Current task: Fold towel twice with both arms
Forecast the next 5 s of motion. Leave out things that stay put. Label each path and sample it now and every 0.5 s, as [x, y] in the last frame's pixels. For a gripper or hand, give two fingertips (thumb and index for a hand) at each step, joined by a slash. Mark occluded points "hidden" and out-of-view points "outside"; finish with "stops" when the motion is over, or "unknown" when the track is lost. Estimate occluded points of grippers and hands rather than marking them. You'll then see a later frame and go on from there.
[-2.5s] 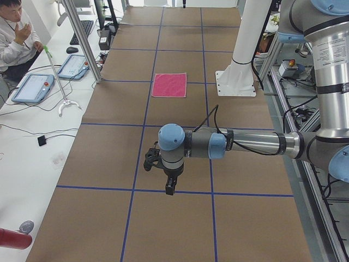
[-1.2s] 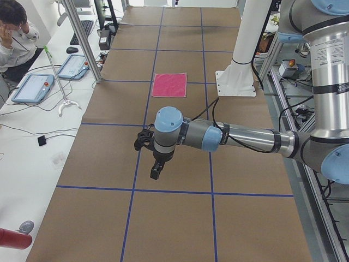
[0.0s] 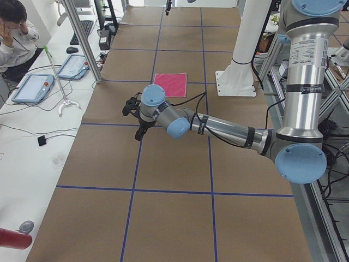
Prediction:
robot's left gripper: [140, 138]/[149, 124] [148, 122]/[153, 107] [153, 109]/[155, 96] [162, 99]/[158, 86] [171, 91]/[164, 80] [172, 90]/[165, 79] [172, 91]/[165, 79] [172, 91]/[165, 80] [173, 91]/[166, 80] [172, 92]/[166, 80] [175, 91]/[168, 80]
robot's right gripper: [167, 16]/[167, 13] [166, 33]/[169, 31] [169, 46]/[174, 45] [172, 53]/[179, 54] [176, 60]/[184, 61] [179, 67]/[187, 68] [183, 71]/[188, 71] [183, 72]/[188, 72] [183, 74]/[187, 74] stops

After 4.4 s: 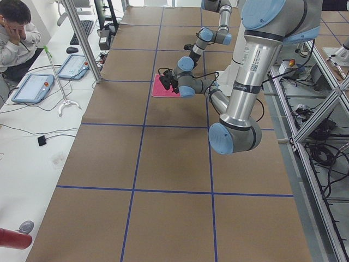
hand on the left: [5, 28]/[7, 25] [5, 28]/[7, 25] [5, 28]/[7, 25] [4, 28]/[7, 25] [4, 28]/[7, 24] [4, 27]/[8, 24] [4, 27]/[8, 23] [5, 27]/[10, 23] [6, 28]/[12, 24] [8, 29]/[15, 26] [10, 30]/[17, 27]
robot's left gripper: [172, 92]/[166, 80] [174, 91]/[167, 80] [183, 91]/[176, 81] [187, 92]/[181, 84] [187, 94]/[181, 86] [187, 96]/[181, 88] stops

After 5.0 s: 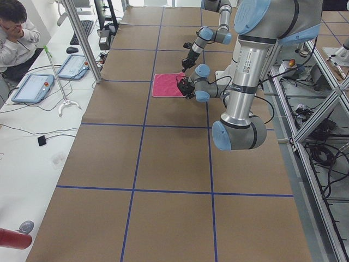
hand on the left: [10, 30]/[17, 27] [9, 29]/[17, 25] [9, 28]/[16, 23] [8, 28]/[15, 23] [8, 28]/[14, 23] [18, 36]/[25, 35] [21, 47]/[29, 48] [17, 59]/[23, 61] [13, 67]/[18, 70] [8, 72]/[13, 75] [4, 76]/[9, 79]
hand on the right: [21, 29]/[19, 26] [20, 28]/[18, 24] [20, 27]/[17, 23] [20, 26]/[16, 22] [19, 26]/[15, 22] [24, 33]/[22, 33] [30, 39]/[30, 42] [35, 43]/[38, 46] [36, 45]/[39, 48] [32, 46]/[35, 50] [29, 46]/[32, 51]
robot's left gripper: [186, 97]/[181, 89] [186, 97]/[181, 89] [185, 96]/[180, 88] [184, 96]/[180, 89] [184, 95]/[180, 89] [183, 94]/[182, 91] [183, 93]/[182, 91] [183, 92]/[182, 91] [183, 90]/[183, 90] [185, 82]/[185, 82] [185, 80]/[185, 80]
robot's right gripper: [183, 72]/[183, 72] [183, 72]/[183, 72] [183, 72]/[183, 72] [183, 72]/[183, 72] [183, 72]/[183, 72] [183, 72]/[183, 72] [183, 72]/[183, 72] [183, 72]/[183, 72] [183, 70]/[183, 70] [186, 65]/[186, 65] [185, 63]/[185, 63]

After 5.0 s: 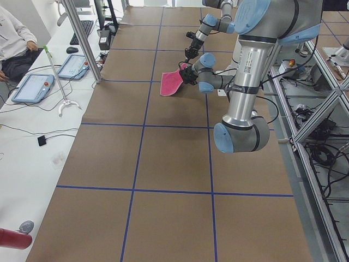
robot's left gripper: [185, 80]/[185, 80] [180, 82]/[180, 82] [173, 82]/[173, 82] [170, 83]/[170, 83] [169, 85]/[169, 85] [169, 88]/[169, 88] [169, 92]/[166, 87] [170, 93]/[165, 82] [170, 90]/[164, 79] [169, 90]/[163, 80] [164, 88]/[159, 78]
robot's right gripper: [186, 63]/[186, 63] [177, 64]/[177, 64] [173, 64]/[173, 64] [170, 64]/[170, 64] [169, 65]/[169, 65] [168, 65]/[168, 65] [165, 64]/[168, 64] [161, 60]/[168, 60] stops

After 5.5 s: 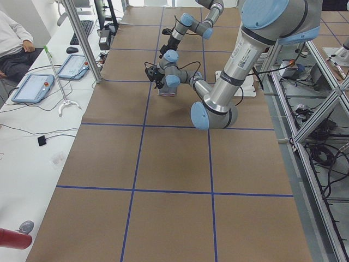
robot's left gripper: [155, 88]/[150, 77] [160, 85]/[155, 74] [166, 84]/[162, 72] [170, 88]/[166, 75] [177, 95]/[172, 84] [175, 95]/[171, 87] [174, 95]/[170, 87] [174, 95]/[171, 87] stops
robot's right gripper: [160, 59]/[168, 58] [161, 57]/[168, 56] [160, 52]/[166, 50] [158, 46]/[163, 43] [159, 39]/[161, 34] stops

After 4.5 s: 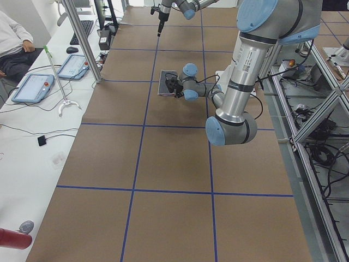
pink and grey towel: [167, 83] [167, 83] [167, 84] [166, 85] [166, 87] [167, 89] [168, 91] [168, 89] stops
robot's left gripper: [176, 96]/[172, 88] [175, 95]/[172, 90] [173, 94]/[172, 91] [171, 93]/[171, 93] [167, 92]/[167, 92] [164, 93]/[164, 93] [170, 85]/[170, 85] [170, 77]/[170, 77] [168, 77]/[168, 76] [169, 76]/[168, 72] [168, 78]/[168, 68]

